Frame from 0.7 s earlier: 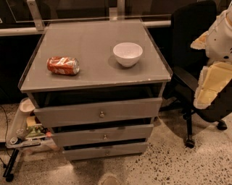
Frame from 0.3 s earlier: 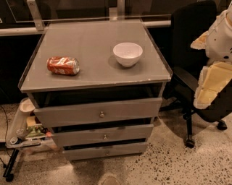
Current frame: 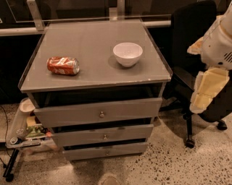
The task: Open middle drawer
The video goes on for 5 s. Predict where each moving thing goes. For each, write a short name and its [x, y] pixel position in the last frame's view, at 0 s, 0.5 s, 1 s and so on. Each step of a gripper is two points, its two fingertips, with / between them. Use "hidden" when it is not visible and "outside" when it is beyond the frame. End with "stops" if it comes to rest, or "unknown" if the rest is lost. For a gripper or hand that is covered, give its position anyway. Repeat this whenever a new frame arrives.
robot gripper: [195, 111]/[188, 51] [177, 130]/[172, 75] [165, 142]/[161, 91] [156, 152]/[152, 104] [146, 160]/[145, 117] [143, 162]/[142, 121] [139, 162]/[140, 124] [134, 161]/[137, 126] [132, 162]/[136, 128] [131, 163]/[135, 129] [130, 159]/[135, 127]

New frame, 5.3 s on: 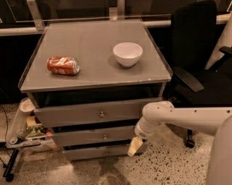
gray wooden drawer with metal knob: [103, 132] [103, 132] [103, 132] [103, 132] [103, 134] [102, 137] [102, 141] [102, 148] [102, 149] [102, 150] [102, 152]
robot gripper: [130, 155]/[135, 126] [129, 153]/[134, 125] [128, 150]/[132, 125] [128, 150]/[132, 125] [128, 154]/[132, 128] [130, 160]/[134, 133] [133, 169]/[137, 141] [138, 181]/[142, 152] [138, 184]/[141, 154] [138, 184]/[142, 155] [139, 184]/[142, 158]

